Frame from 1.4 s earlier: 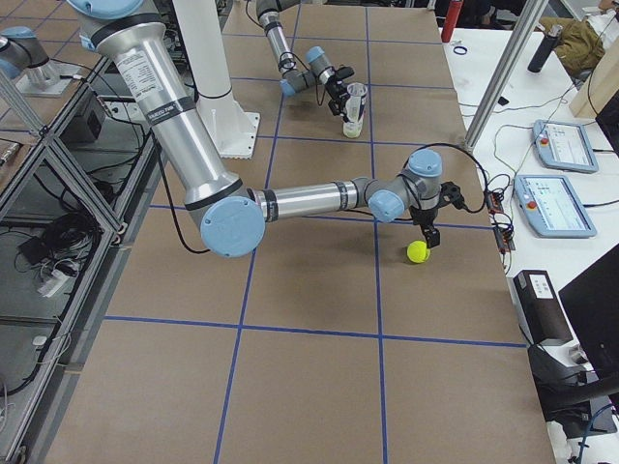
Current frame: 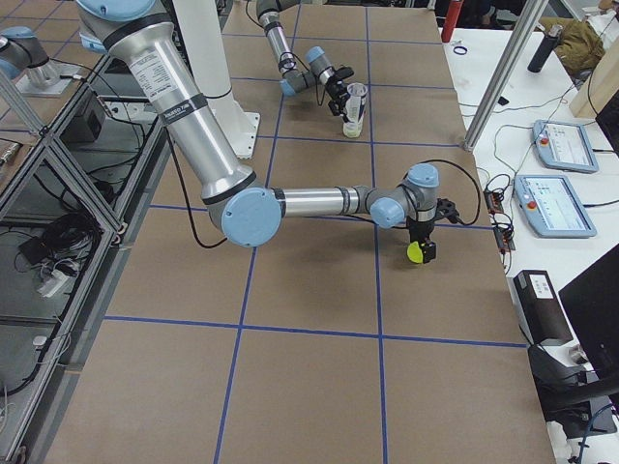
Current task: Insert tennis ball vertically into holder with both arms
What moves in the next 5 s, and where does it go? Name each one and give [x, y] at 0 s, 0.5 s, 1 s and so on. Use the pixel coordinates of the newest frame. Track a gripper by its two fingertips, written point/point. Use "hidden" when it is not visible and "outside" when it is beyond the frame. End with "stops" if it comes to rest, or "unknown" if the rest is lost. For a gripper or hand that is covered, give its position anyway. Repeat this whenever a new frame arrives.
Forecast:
yellow tennis ball: [418, 251] [424, 244] [431, 236] [424, 180] [411, 114] [393, 90] [375, 70] [367, 75] [361, 80] [360, 83] [359, 86]
robot's right gripper: [414, 243]/[426, 262] [415, 246]/[425, 262] [426, 235]/[435, 249] [434, 164]/[438, 179] [410, 101]/[410, 117] [389, 69]/[388, 84] [371, 69]/[370, 83] [364, 74]/[363, 87] [362, 74]/[361, 90] [361, 70]/[359, 89] [360, 69]/[358, 86]

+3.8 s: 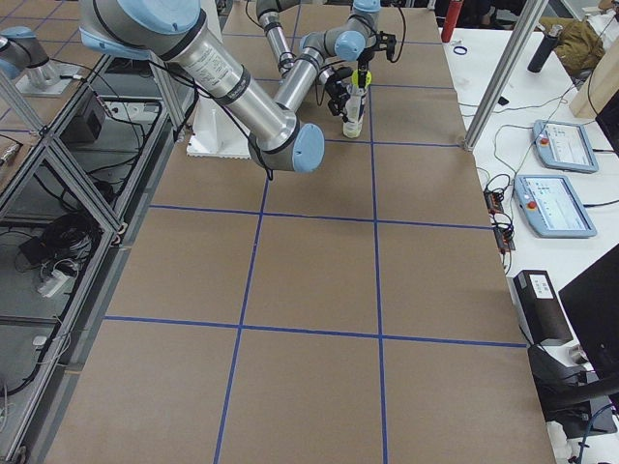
yellow tennis ball: [362, 78] [360, 81] [359, 85] [358, 88] [356, 98] [355, 109] [354, 112] [354, 112] [354, 112] [354, 112] hidden
robot's left gripper: [362, 116]/[346, 123] [362, 116]/[346, 123] [362, 115]/[347, 123] [362, 115]/[347, 123] [362, 115]/[347, 123] [362, 115]/[347, 123] [363, 115]/[347, 123] [362, 115]/[347, 123] [360, 110]/[345, 118] [348, 96]/[333, 102] [353, 72]/[338, 79]
robot's right gripper: [362, 75]/[361, 88] [362, 71]/[360, 90] [360, 69]/[359, 87] [359, 74]/[359, 84] [359, 82]/[359, 82] [355, 89]/[355, 89] [355, 84]/[355, 88] [358, 69]/[357, 87] [362, 64]/[360, 84] [368, 65]/[366, 85] [374, 74]/[371, 96]

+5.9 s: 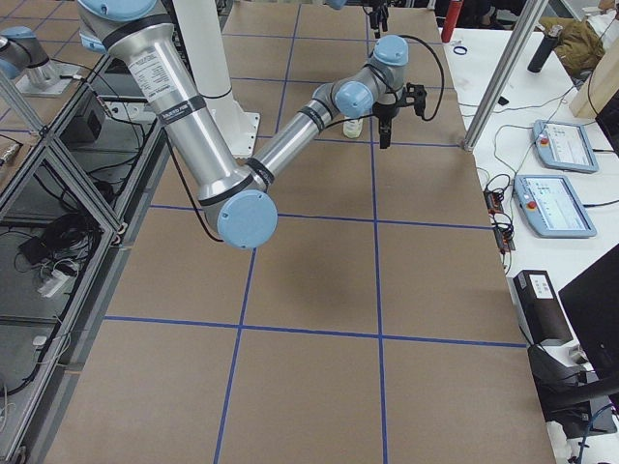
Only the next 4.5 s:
robot's left gripper: [388, 25]/[382, 33] [384, 6]/[382, 14] outside outside outside outside/[354, 1] stops
robot's right gripper: [385, 142]/[388, 165] [390, 194]/[400, 219] [367, 261]/[378, 291] [338, 299]/[345, 332] [327, 303]/[332, 337] [326, 303]/[329, 337] [328, 305]/[331, 340] [334, 301]/[336, 337] stops

